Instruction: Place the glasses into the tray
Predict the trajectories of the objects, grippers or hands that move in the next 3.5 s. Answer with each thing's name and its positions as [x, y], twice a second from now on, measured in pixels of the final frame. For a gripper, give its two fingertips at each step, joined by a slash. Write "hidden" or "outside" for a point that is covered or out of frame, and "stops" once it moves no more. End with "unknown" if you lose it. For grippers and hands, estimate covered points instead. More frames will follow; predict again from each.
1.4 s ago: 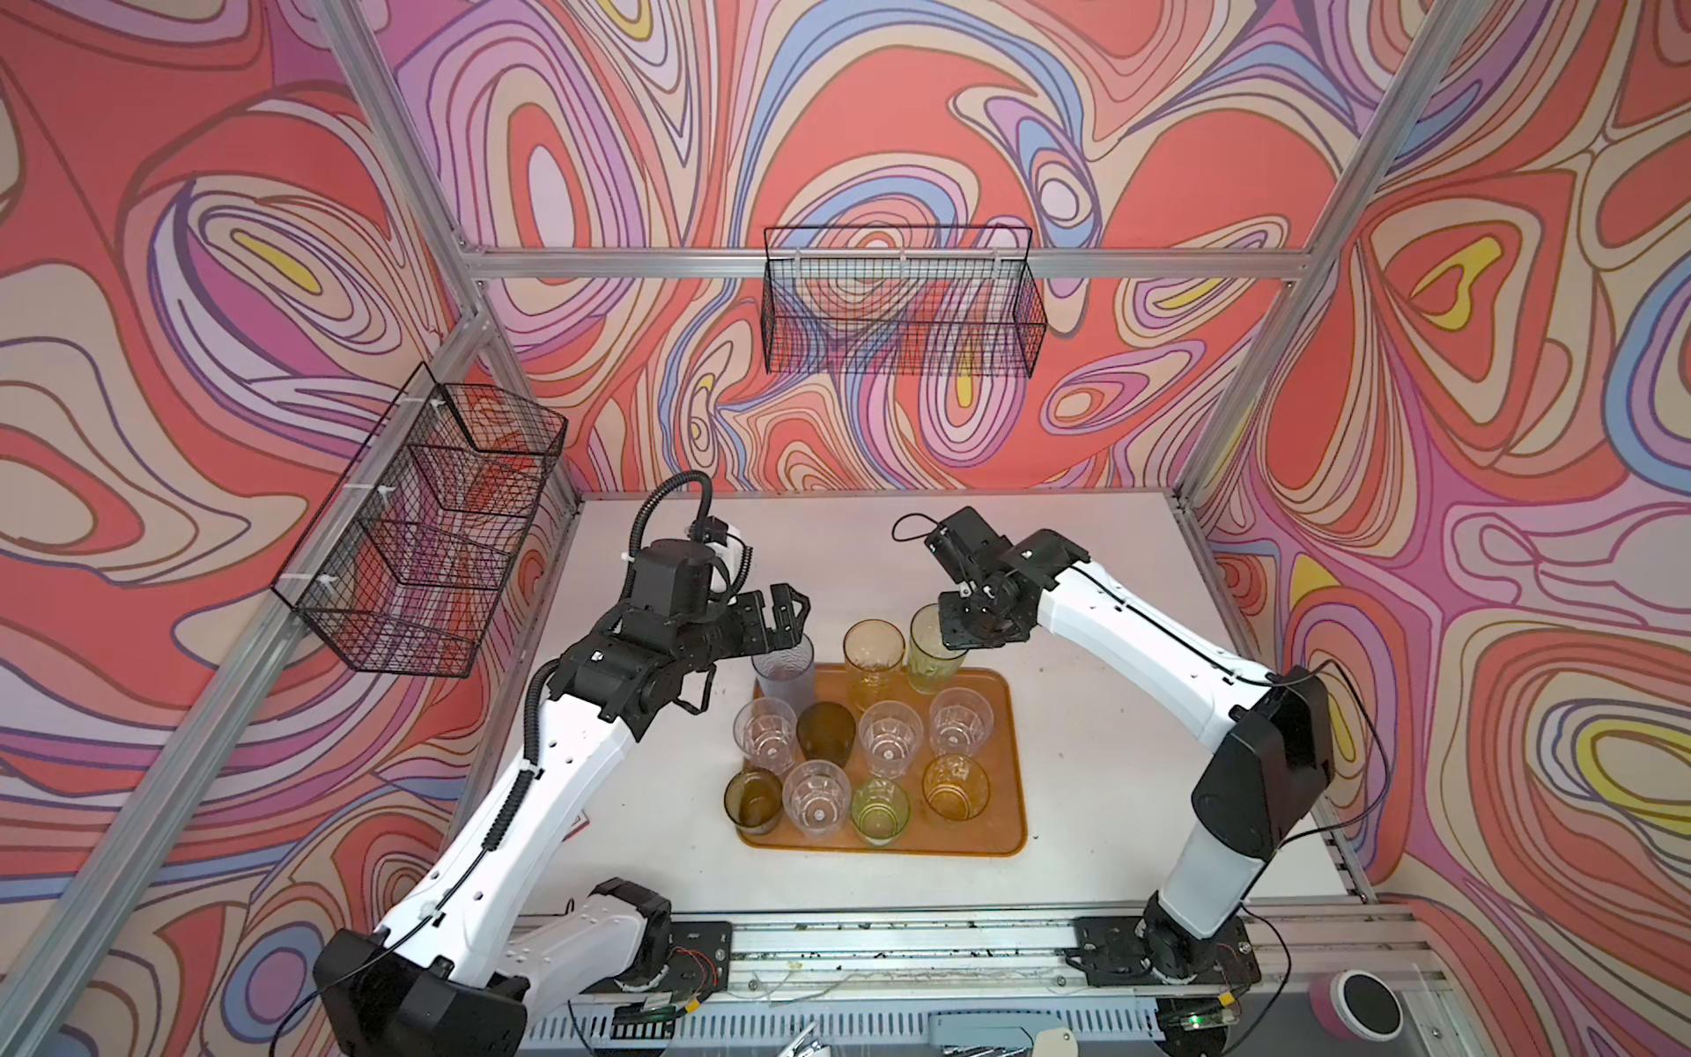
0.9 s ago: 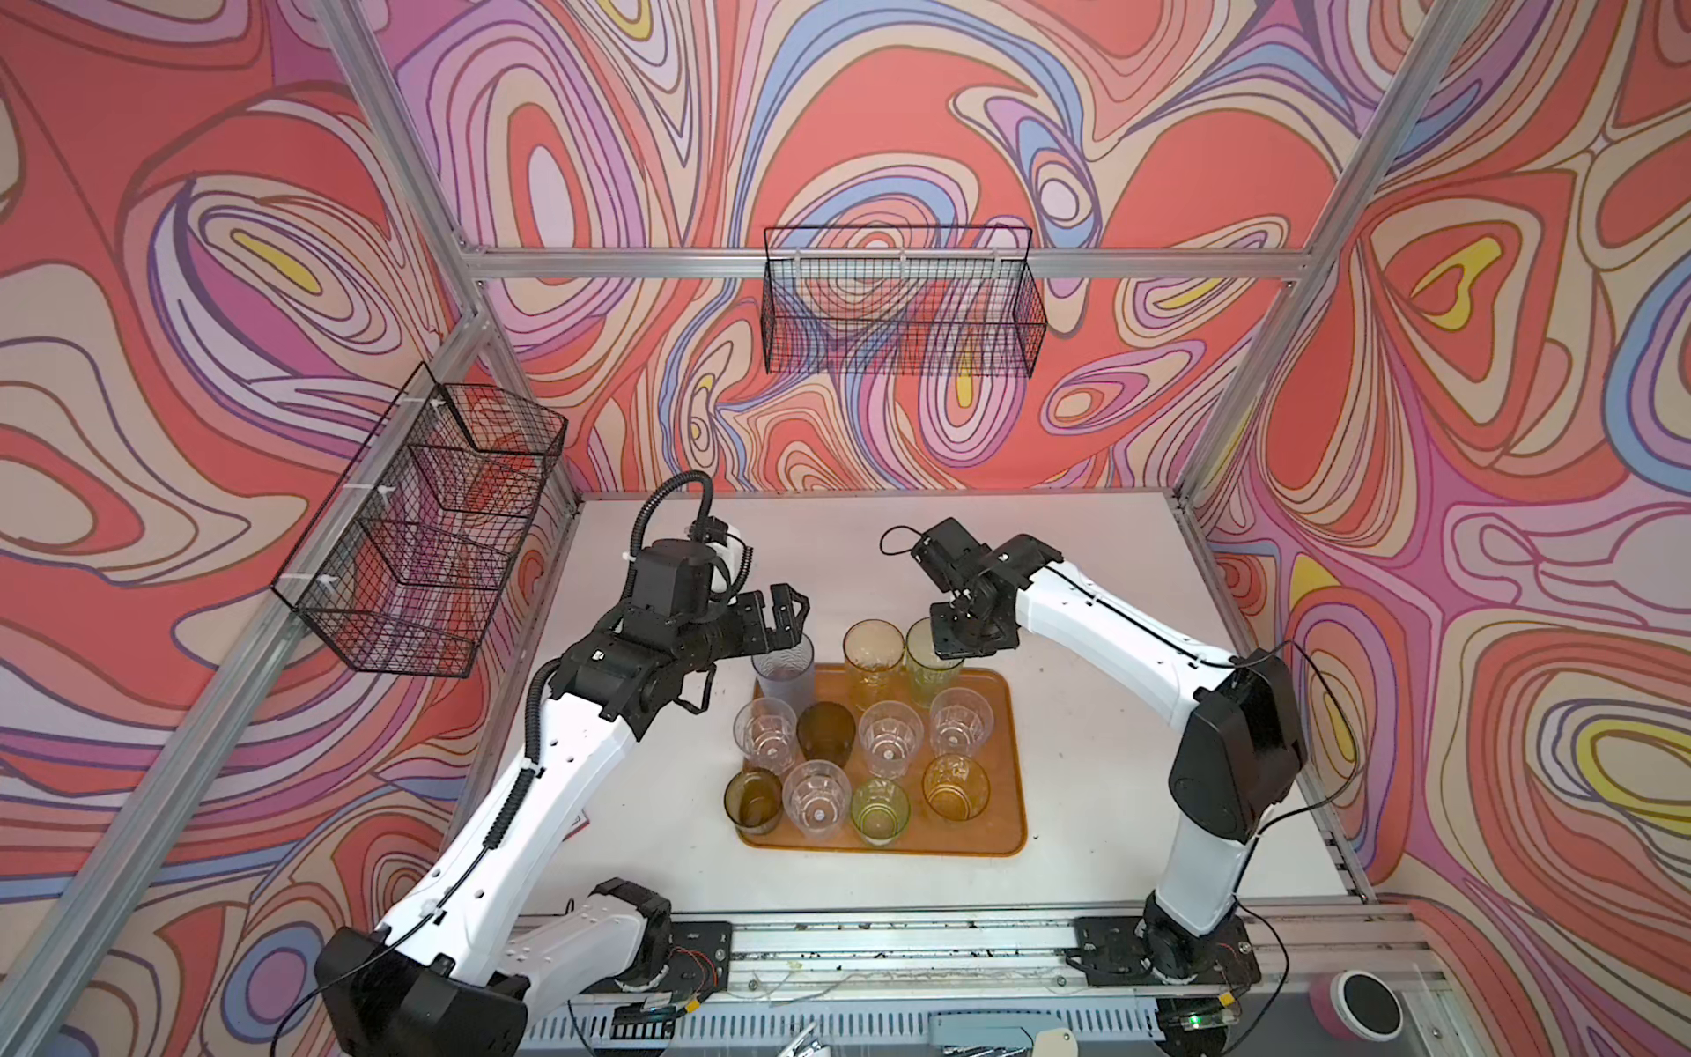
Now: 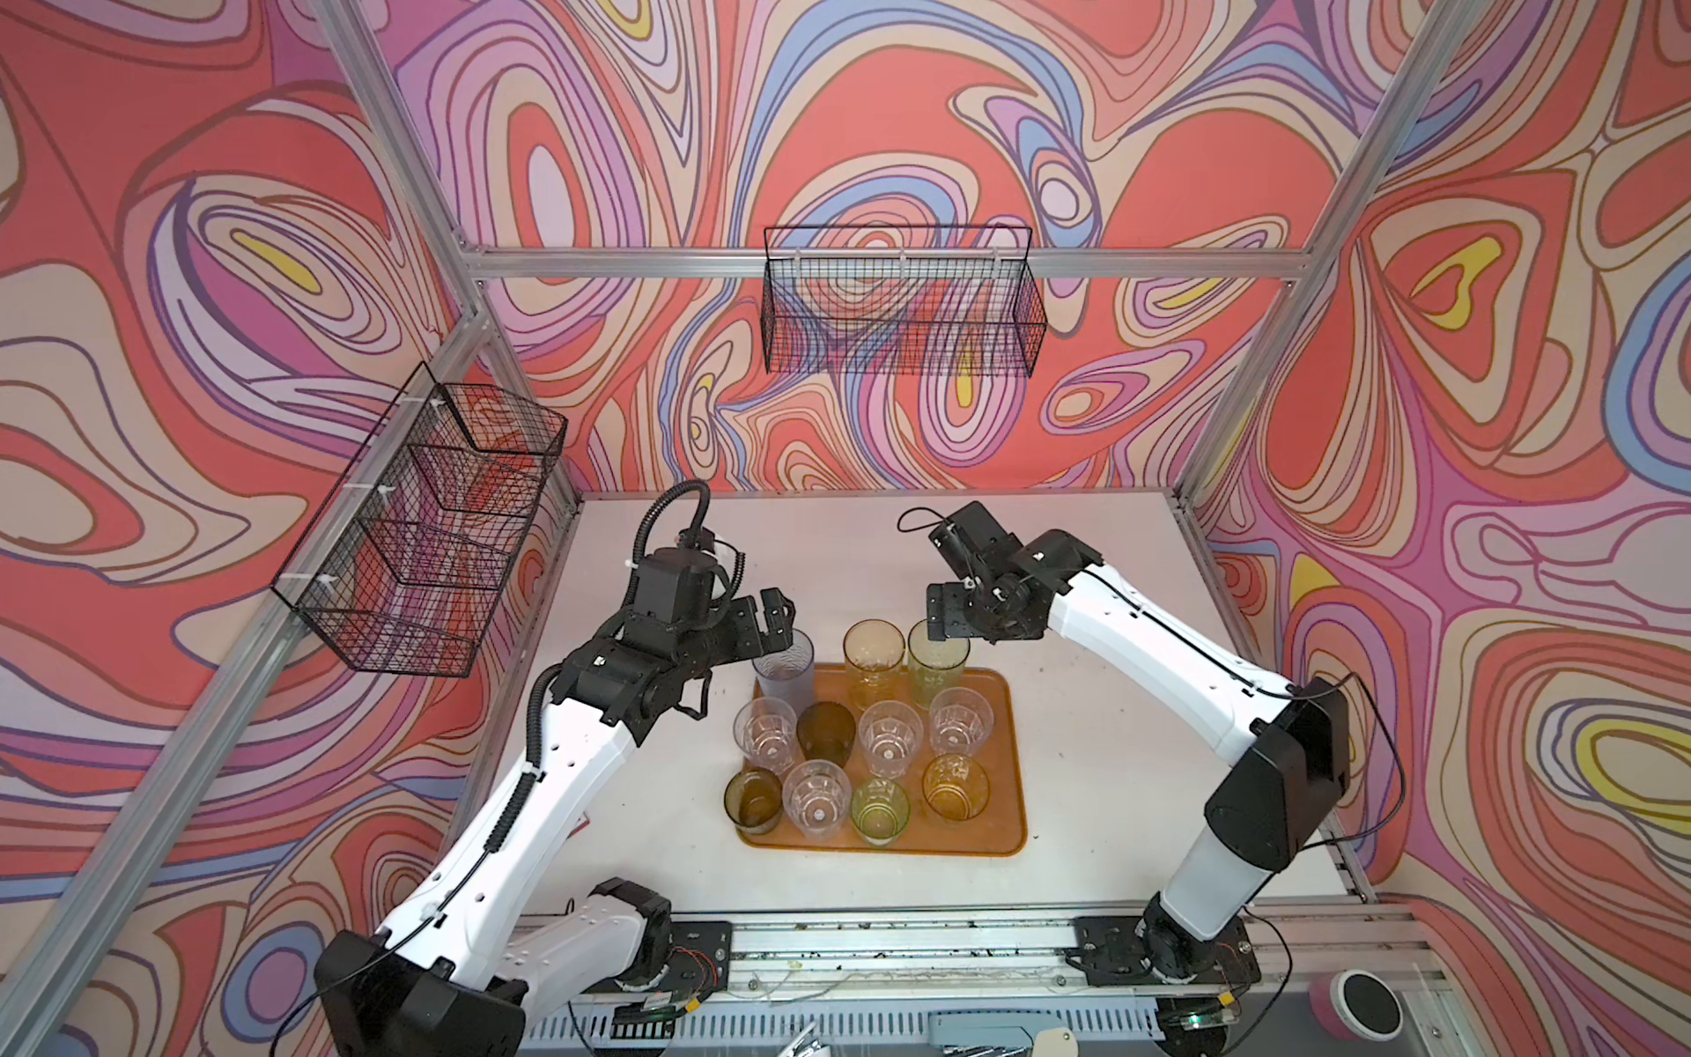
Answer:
robot's left gripper: [726, 622]/[793, 608] [666, 599]/[736, 576] [620, 637]/[687, 621] [634, 655]/[700, 648] [637, 635]/[703, 630] stops
robot's right gripper: [937, 622]/[1001, 622] [970, 584]/[1039, 587] [1054, 577]/[1122, 591] [1078, 609]/[1143, 624] [1105, 616]/[1169, 636] [1081, 614]/[1142, 625] stops

